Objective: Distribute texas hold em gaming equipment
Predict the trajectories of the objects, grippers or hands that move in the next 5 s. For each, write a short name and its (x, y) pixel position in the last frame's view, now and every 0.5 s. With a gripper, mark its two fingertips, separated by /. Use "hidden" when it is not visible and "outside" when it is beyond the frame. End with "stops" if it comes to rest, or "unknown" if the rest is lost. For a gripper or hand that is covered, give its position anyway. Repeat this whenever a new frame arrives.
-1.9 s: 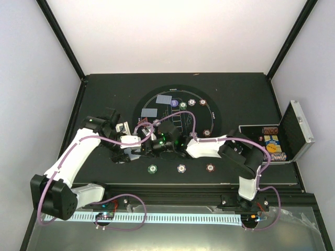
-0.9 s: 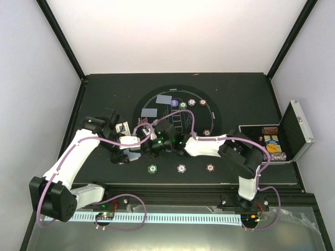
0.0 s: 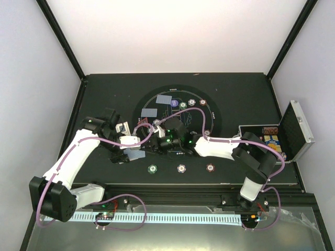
blue-backed playing card: (136, 151) (136, 151) (137, 151) (141, 149) (151, 146) (168, 140) (181, 132) hidden hidden hidden (181, 134)
robot's right gripper: (140, 148)/(143, 150) (141, 148)/(143, 148) (144, 149)/(144, 149) (149, 148)/(149, 148) (157, 145)/(157, 145) (177, 138)/(177, 138) (186, 131)/(186, 131) (189, 131)/(193, 132) (159, 134)/(169, 136) (139, 148)/(147, 150) (131, 152)/(138, 154)

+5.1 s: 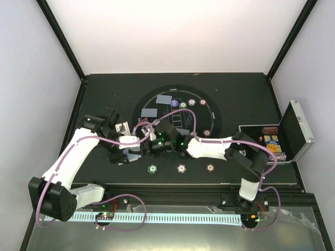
deck of blue-backed cards: (131, 154) (131, 155) (131, 158) stops
robot's left gripper: (127, 150)/(128, 162) (127, 150)/(128, 162) (129, 151)/(129, 164) (130, 152)/(130, 166) stops
robot's right gripper: (129, 152)/(136, 155) (129, 153)/(131, 153) (130, 155)/(132, 156) (131, 156)/(132, 156) stops

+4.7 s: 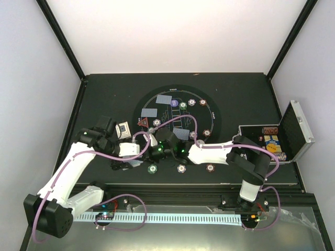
blue-backed playing card: (133, 158) (133, 158) (133, 158) (133, 158) (133, 158) (133, 157) (133, 157) (134, 156) (135, 155) (135, 154) (138, 151)
robot's right gripper: (132, 158)/(134, 158) (133, 158)/(134, 159) (132, 157)/(133, 158) (131, 157)/(133, 158) (131, 157)/(132, 158) (132, 157)/(133, 158) (131, 157)/(133, 157) (133, 155)/(137, 157) (137, 153)/(141, 155) (138, 153)/(143, 155) (136, 155)/(139, 156)

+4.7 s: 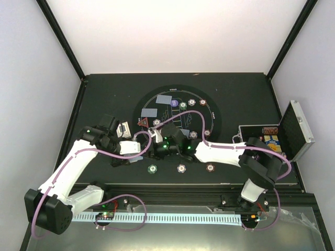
blue-backed playing card: (135, 154) (141, 148) (148, 141) (154, 135) (146, 111) (143, 113) stops
robot's right gripper: (136, 153)/(140, 155) (137, 154)/(139, 155) (141, 153)/(141, 153) (156, 136)/(156, 136) (147, 112)/(147, 112) (144, 113)/(146, 114) (153, 112)/(159, 115) (147, 153)/(154, 155) (136, 153)/(143, 155) (131, 154)/(137, 157) (138, 152)/(141, 153)

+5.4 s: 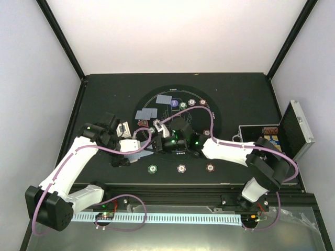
blue-backed playing card: (143, 149) (166, 121) (170, 99) (168, 102) stops
robot's right gripper: (145, 148)/(145, 148) (168, 118)/(168, 118) (171, 98)/(171, 98) (171, 95)/(176, 98) (171, 109)/(178, 113) (148, 153)/(154, 154) (137, 156)/(144, 158) (131, 156)/(137, 158) (132, 154)/(137, 156) (138, 152)/(141, 153) (141, 151)/(141, 151)

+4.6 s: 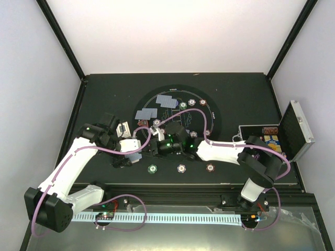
blue-backed playing card: (133, 154) (139, 152) (145, 151) (163, 143) (178, 136) (180, 137) (179, 139) hidden hidden (178, 139) hidden
robot's right gripper: (139, 151)/(141, 152) (141, 151)/(141, 151) (148, 150)/(148, 150) (171, 142)/(171, 142) (187, 134)/(187, 134) (185, 136)/(188, 139) (176, 132)/(184, 136) (141, 155)/(149, 157) (130, 157)/(136, 160) (127, 157)/(131, 159) (135, 154)/(139, 156)

